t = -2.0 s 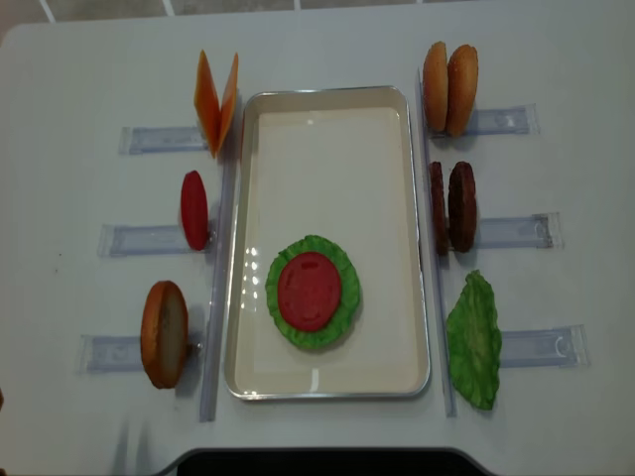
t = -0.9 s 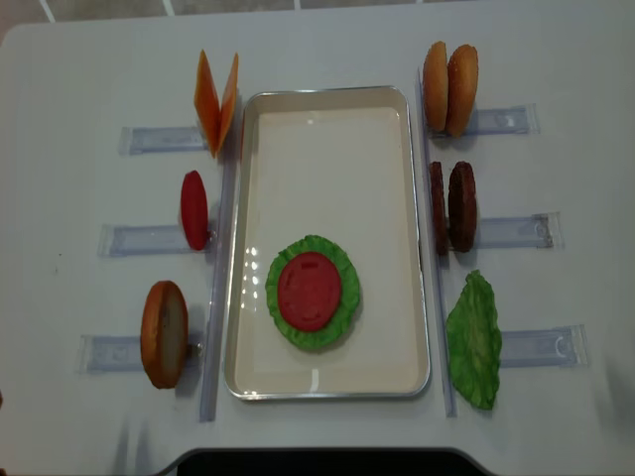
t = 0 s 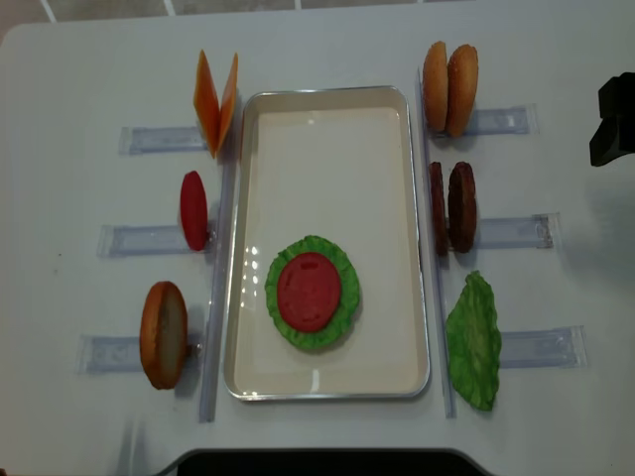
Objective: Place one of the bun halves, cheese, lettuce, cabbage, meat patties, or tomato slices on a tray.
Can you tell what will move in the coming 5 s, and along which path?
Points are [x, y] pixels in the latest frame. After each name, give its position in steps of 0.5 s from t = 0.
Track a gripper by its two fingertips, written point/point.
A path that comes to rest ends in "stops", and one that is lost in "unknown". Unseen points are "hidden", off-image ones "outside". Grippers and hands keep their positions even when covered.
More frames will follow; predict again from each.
black gripper: [593, 165]/[633, 173] [578, 162]/[632, 171] [499, 152]/[564, 161] [427, 180]/[494, 184] [393, 195]/[457, 197] [388, 195]/[451, 199] [391, 203]/[452, 205] [394, 206]/[452, 207] [402, 208]/[453, 207] [416, 205]/[452, 205] [428, 202]/[449, 202]

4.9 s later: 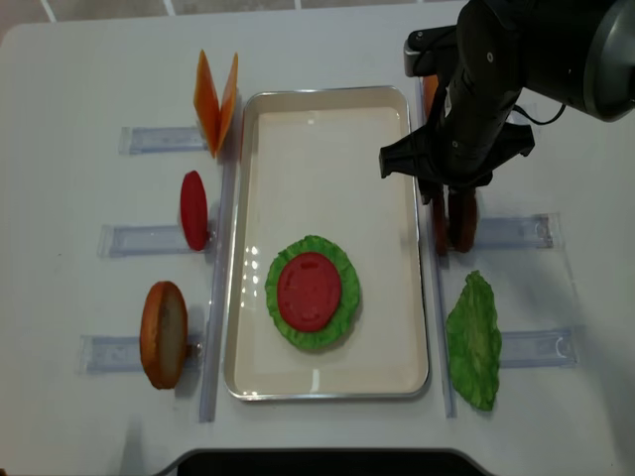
brown meat patty: [440, 208] [443, 208] [432, 194] [421, 180] [379, 192] [311, 228] [295, 257] [289, 279] [295, 276] [298, 279] [299, 284]
black gripper: [426, 203]/[449, 203] [435, 198]/[446, 198] [426, 181]/[437, 183] [417, 164]/[427, 168] [375, 176]/[385, 180] [311, 214]/[319, 218] [297, 242]/[303, 246] [292, 263]/[297, 267] [297, 260]/[303, 264] [300, 263]/[306, 267] [301, 268]/[306, 272]

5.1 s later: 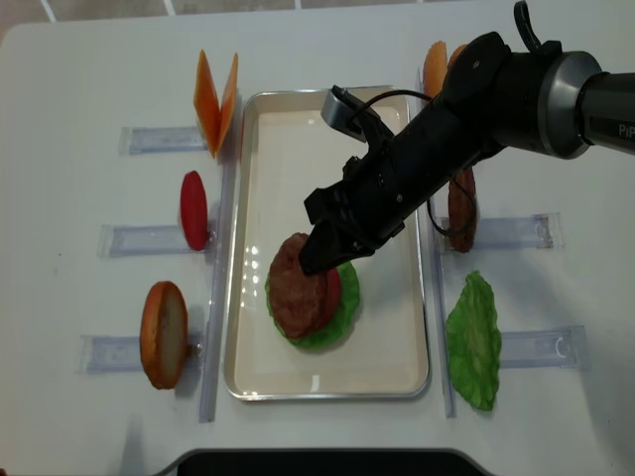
brown meat patty: [299, 286] [299, 283] [304, 283] [312, 285] stops
black gripper: [301, 269]/[306, 273] [301, 267]/[306, 271] [301, 264]/[311, 266] [302, 261]/[320, 257] [348, 197]/[380, 193] [470, 152]/[504, 145] [597, 162]/[617, 157] [629, 192]/[633, 189] outside outside outside

